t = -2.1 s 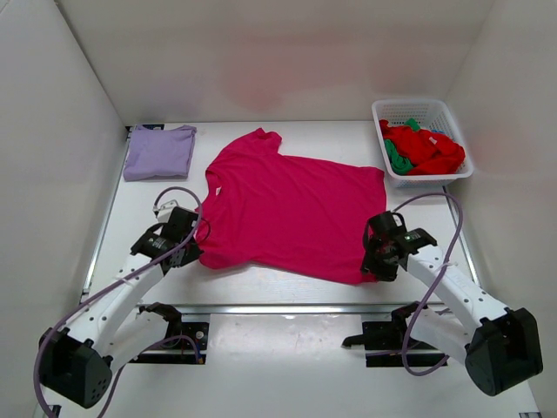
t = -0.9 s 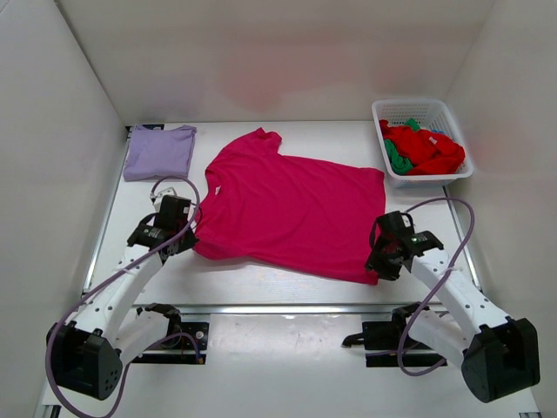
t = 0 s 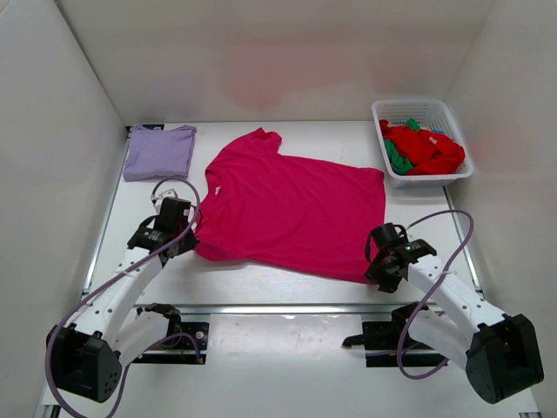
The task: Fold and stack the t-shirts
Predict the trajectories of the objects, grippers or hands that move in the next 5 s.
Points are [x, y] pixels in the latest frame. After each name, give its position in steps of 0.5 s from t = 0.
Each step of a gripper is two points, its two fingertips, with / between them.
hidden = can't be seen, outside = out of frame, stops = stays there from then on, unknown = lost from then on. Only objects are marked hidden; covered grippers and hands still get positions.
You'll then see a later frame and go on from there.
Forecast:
magenta t-shirt: [289, 210] [289, 210] [288, 208] [276, 181] [249, 155] [268, 134] [266, 149] [261, 168] [275, 169] [261, 153] [257, 125]
robot's left gripper: [190, 242]/[191, 242] [190, 243]/[191, 242] [190, 243]/[190, 242] [167, 167]/[168, 166] [154, 32]/[156, 31] [142, 29]/[143, 29] [146, 14]/[148, 13] [111, 3]/[112, 2] [145, 15]/[146, 15] [127, 29]/[128, 29] [145, 28]/[146, 28]
robot's right gripper: [371, 283]/[378, 288] [372, 285]/[376, 288] [374, 275]/[374, 275] [388, 207]/[388, 207] [370, 130]/[370, 130] [416, 84]/[416, 84] [416, 93]/[416, 93] [395, 105]/[395, 105] [432, 95]/[432, 95] [403, 94]/[403, 94] [391, 72]/[391, 72]

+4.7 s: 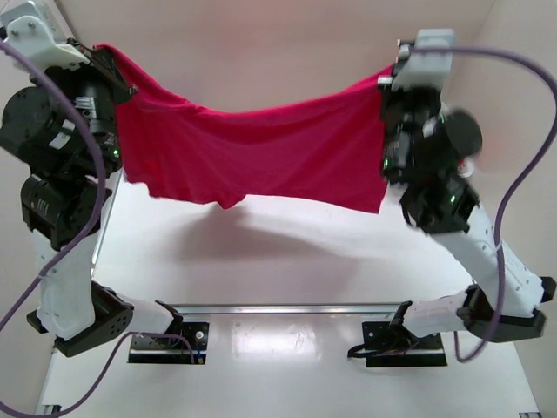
magenta t-shirt: [252, 146] [260, 111] [266, 79] [265, 125] [276, 186] [280, 198] [280, 199] [280, 192] [279, 193] [278, 199] [276, 204]
robot's left gripper: [120, 30]/[122, 29] [165, 38]/[166, 37] [131, 3]/[132, 3] [189, 105]/[190, 104] [203, 249]/[204, 249] [202, 264]/[203, 263] [205, 251]/[206, 251] [208, 203]/[209, 202] [202, 212]/[203, 211] [199, 243]/[200, 242] [196, 252]/[196, 252]
robot's right gripper: [407, 70]/[407, 70] [380, 72]/[380, 72] [398, 53]/[398, 53] [370, 166]/[370, 166] [373, 241]/[373, 241] [372, 263]/[372, 263] [374, 257]/[374, 257] [377, 229]/[377, 229] [375, 232]/[375, 232] [371, 254]/[371, 254] [369, 264]/[369, 264]

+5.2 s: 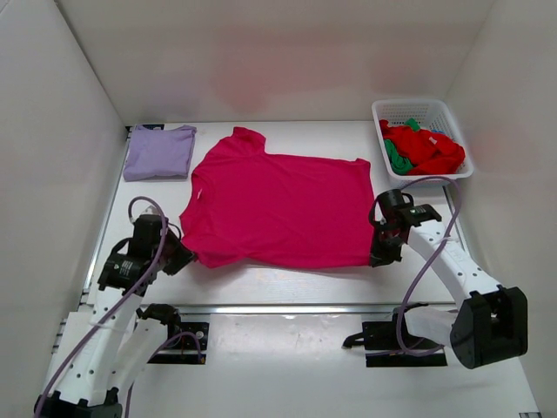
magenta t-shirt: [275, 206] [278, 200] [278, 196] stops
robot's left gripper: [196, 253]/[197, 253] [203, 225]/[204, 224] [202, 197]/[203, 196] [202, 178]/[203, 178] [206, 183]/[207, 183] [205, 181]/[209, 179] [192, 161]/[205, 153] [184, 219]/[199, 213] [183, 231]/[200, 225] [185, 231]/[194, 228] [185, 230]/[185, 229]
robot's right gripper: [372, 265]/[372, 265] [380, 249]/[380, 249] [375, 231]/[375, 231] [373, 224]/[373, 224] [372, 217]/[372, 217] [370, 211]/[372, 211] [371, 217]/[379, 219] [370, 231]/[380, 233] [365, 232]/[376, 235] [364, 233]/[375, 236] [365, 238]/[374, 241]

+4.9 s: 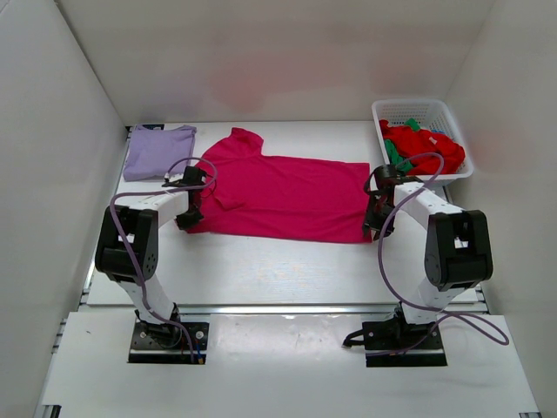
magenta t-shirt: [275, 193] [273, 197] [271, 211] [271, 217] stops
robot's left gripper: [185, 229]/[185, 229] [182, 237]/[183, 236] [177, 255]/[179, 255] [165, 254]/[182, 245] [174, 180]/[186, 173] [212, 150]/[215, 148] [216, 160]/[221, 157] stops
robot's right gripper: [366, 237]/[372, 239] [368, 247]/[368, 247] [371, 255]/[371, 255] [373, 254]/[387, 258] [370, 198]/[384, 202] [357, 179]/[370, 181] [357, 186]/[369, 188] [357, 188]/[369, 190] [356, 188]/[368, 190] [356, 190]/[367, 192] [355, 185]/[366, 187]

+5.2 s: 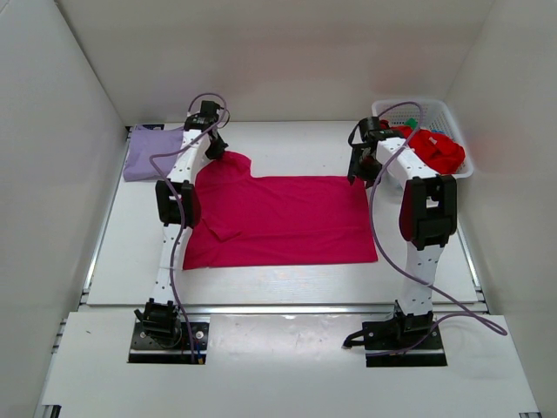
robot's left gripper: [218, 161]/[219, 160] [217, 150]/[218, 150] [216, 150]/[217, 150] [215, 150]/[217, 149] [214, 149]/[216, 148] [216, 155]/[219, 153] [215, 156]/[220, 154] [215, 154]/[220, 151] [214, 158]/[217, 156] [216, 157]/[216, 157] [219, 157]/[219, 156]
robot's right gripper: [354, 186]/[364, 188] [352, 186]/[363, 188] [352, 185]/[363, 187] [351, 187]/[362, 189] [351, 188]/[362, 190] [351, 188]/[362, 190] [351, 188]/[362, 190] [351, 189]/[362, 191] [350, 180]/[360, 182] [351, 176]/[361, 178] [350, 172]/[361, 174]

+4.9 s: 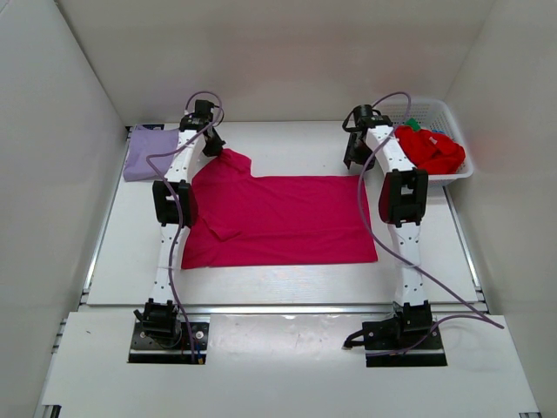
magenta t-shirt: [272, 217] [272, 217] [272, 217] [271, 215] [270, 212] [268, 220] [269, 223] [272, 227] stops
robot's left gripper: [218, 157]/[219, 157] [218, 153]/[219, 153] [218, 153]/[218, 153] [212, 145]/[213, 145] [202, 132]/[203, 131] [207, 147]/[208, 147] [207, 160]/[208, 160] [198, 187]/[198, 187] [192, 202]/[193, 201] [182, 211]/[182, 211] [185, 230]/[186, 230]
robot's right gripper: [351, 170]/[362, 172] [353, 172]/[364, 174] [359, 177]/[359, 177] [359, 175]/[359, 175] [365, 166]/[365, 166] [366, 203]/[366, 203] [364, 201]/[364, 201] [364, 203]/[364, 203] [366, 204]/[366, 204] [370, 211]/[370, 211] [370, 219]/[370, 219]

